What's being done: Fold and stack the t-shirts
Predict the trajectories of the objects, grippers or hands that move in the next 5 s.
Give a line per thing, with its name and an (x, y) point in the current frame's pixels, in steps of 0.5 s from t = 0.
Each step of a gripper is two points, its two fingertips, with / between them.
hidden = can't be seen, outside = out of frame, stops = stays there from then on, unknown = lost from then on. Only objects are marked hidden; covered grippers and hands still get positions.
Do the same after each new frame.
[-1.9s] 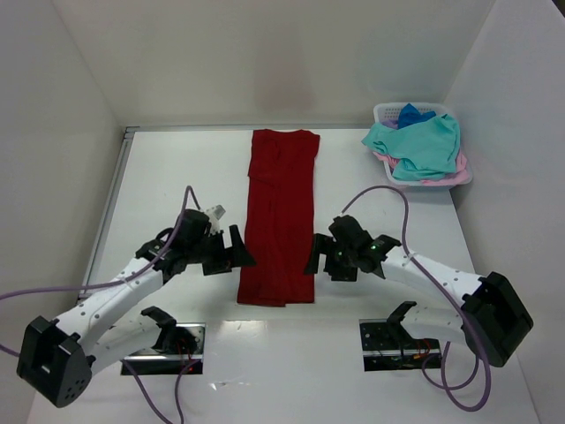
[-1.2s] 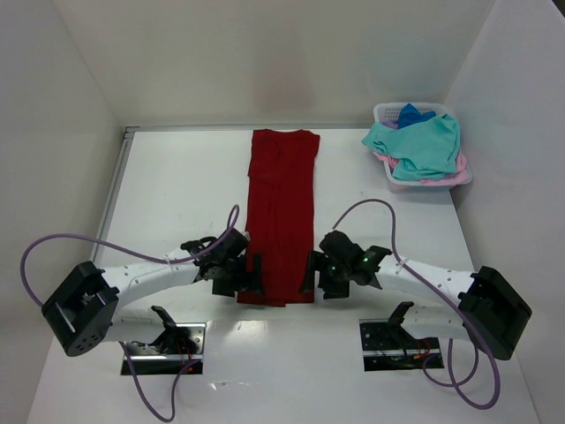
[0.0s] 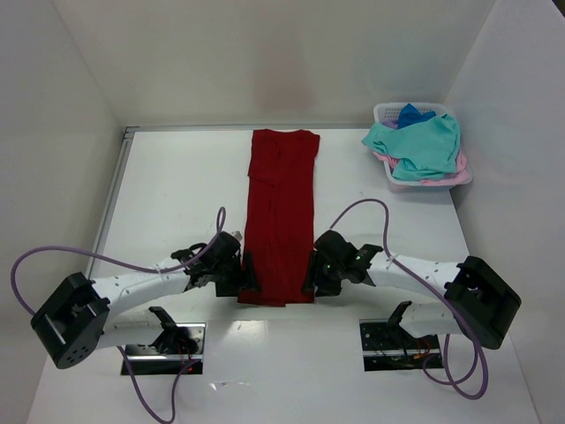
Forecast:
dark red t-shirt: (280, 219) (280, 219) (280, 219) (281, 216) (282, 197) (282, 192) (282, 187) stops
robot's left gripper: (240, 294)/(260, 290) (240, 296)/(255, 293) (246, 298)/(246, 298) (246, 289)/(246, 289) (248, 254)/(248, 254) (250, 225)/(250, 225) (255, 201)/(255, 201) (256, 194)/(256, 194) (255, 194)/(259, 193) (236, 181)/(259, 178) (255, 192)/(260, 192)
robot's right gripper: (301, 290)/(315, 294) (303, 290)/(311, 292) (306, 290)/(307, 291) (307, 287)/(307, 287) (309, 246)/(309, 246) (307, 221)/(307, 221) (310, 197)/(310, 197) (303, 187)/(303, 187) (308, 187)/(308, 187) (303, 173)/(322, 178) (308, 180)/(308, 180)

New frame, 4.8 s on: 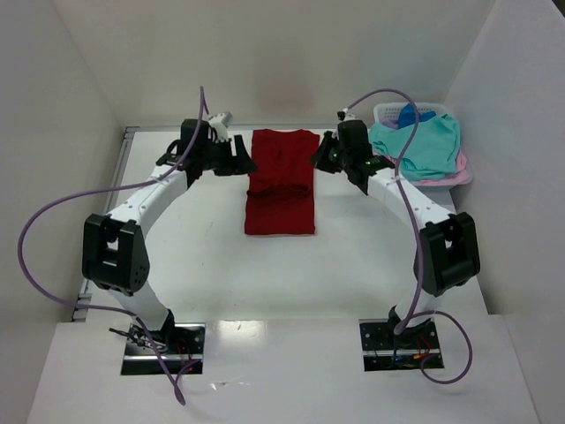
robot's left gripper: (242, 170)/(258, 169) (264, 205)/(270, 204) (262, 195)/(273, 194) (251, 185)/(272, 183) (236, 169)/(260, 167) (238, 209)/(260, 207) (238, 221)/(261, 218) (238, 231)/(261, 227) (243, 229)/(256, 226) (246, 232)/(253, 231) (252, 236)/(252, 236)
robot's right gripper: (310, 161)/(310, 161) (300, 198)/(300, 198) (297, 195)/(297, 195) (298, 185)/(298, 185) (319, 162)/(321, 162) (304, 200)/(312, 202) (306, 218)/(318, 221) (309, 225)/(321, 228) (309, 230)/(318, 232) (312, 231)/(312, 231) (313, 231)/(313, 231)

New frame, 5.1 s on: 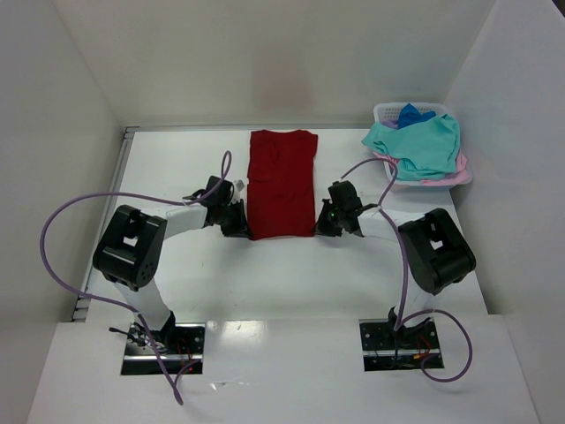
dark red t-shirt: (282, 185) (283, 195) (285, 206) (286, 196) (285, 189) (292, 176) (295, 168) (297, 167) (295, 168) (292, 176) (289, 179)
robot's left gripper: (252, 236)/(252, 236) (253, 248)/(253, 248) (249, 252)/(249, 252) (248, 209)/(248, 209) (250, 169)/(250, 169) (256, 157)/(257, 157) (241, 158)/(252, 154) (247, 177)/(263, 172) (264, 176)/(273, 173) (260, 186)/(274, 181) (256, 186)/(271, 182)
robot's right gripper: (313, 231)/(313, 231) (321, 242)/(321, 242) (322, 254)/(322, 254) (325, 210)/(325, 210) (320, 168)/(320, 168) (320, 145)/(320, 145) (316, 144)/(316, 144) (303, 133)/(323, 141) (313, 151)/(320, 154) (313, 173)/(318, 176) (311, 184)/(323, 189)

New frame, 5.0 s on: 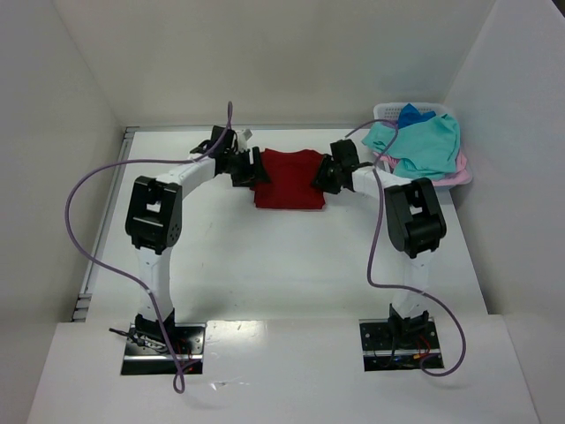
dark red t-shirt: (289, 179) (289, 179) (289, 179) (289, 179) (290, 178) (294, 174) (299, 168) (299, 169) (299, 169) (297, 169) (295, 173)
robot's left gripper: (256, 186)/(271, 182) (261, 185)/(273, 182) (268, 189)/(283, 188) (267, 191)/(283, 189) (264, 195)/(281, 192) (255, 187)/(273, 185) (255, 189)/(272, 186) (252, 192)/(270, 189) (254, 187)/(273, 183) (256, 186)/(275, 182) (250, 186)/(269, 181)
robot's right gripper: (311, 184)/(321, 188) (318, 155)/(330, 161) (316, 162)/(328, 167) (318, 160)/(325, 162) (321, 161)/(321, 161) (319, 141)/(319, 141) (313, 135)/(314, 136) (304, 130)/(320, 135) (315, 152)/(333, 158) (321, 175)/(332, 180) (315, 185)/(328, 191)

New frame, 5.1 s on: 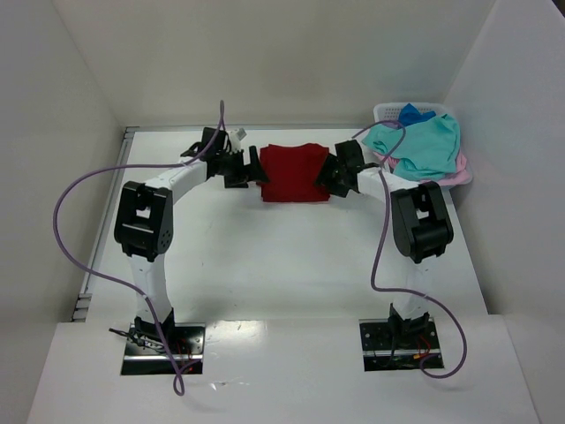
robot's left gripper: (249, 186)/(268, 181) (262, 154)/(264, 154) (247, 164)/(267, 163) (240, 170)/(261, 169) (229, 171)/(252, 170) (209, 166)/(234, 164) (219, 168)/(241, 164) (236, 164)/(254, 160) (253, 170)/(269, 165) (258, 171)/(274, 165) (269, 174)/(284, 168)
robot's right gripper: (315, 184)/(330, 191) (327, 164)/(327, 164) (325, 159)/(348, 170) (334, 166)/(358, 178) (346, 169)/(370, 182) (361, 166)/(385, 180) (350, 166)/(373, 180) (339, 144)/(361, 157) (333, 148)/(355, 160) stops

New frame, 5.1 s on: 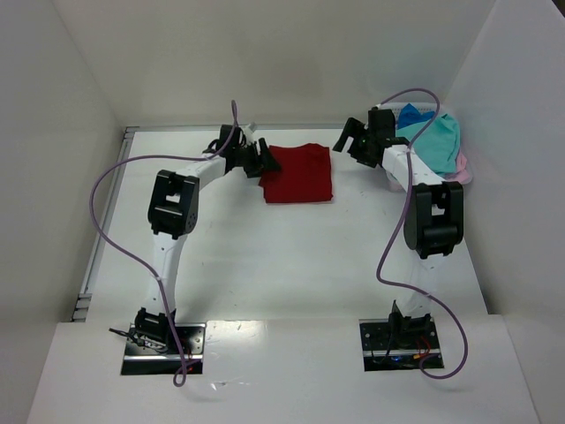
dark red t-shirt: (297, 174) (296, 172) (267, 163) (218, 150) (206, 157) (190, 163) (174, 165) (163, 163) (158, 163) stops
robot's left gripper: (270, 174)/(282, 169) (272, 170)/(272, 170) (241, 158)/(242, 158) (194, 136)/(194, 136) (175, 155)/(175, 155) (165, 172)/(165, 172) (145, 172)/(145, 172) (136, 163)/(137, 163) (116, 173)/(135, 160) (148, 140)/(173, 132) (194, 168)/(219, 166)
robot's right gripper: (334, 149)/(357, 160) (337, 147)/(360, 158) (340, 143)/(364, 153) (343, 144)/(367, 154) (344, 143)/(368, 154) (344, 144)/(368, 155) (344, 145)/(368, 156) (344, 146)/(368, 157) (344, 146)/(368, 157) (342, 146)/(366, 157) (345, 150)/(369, 161)

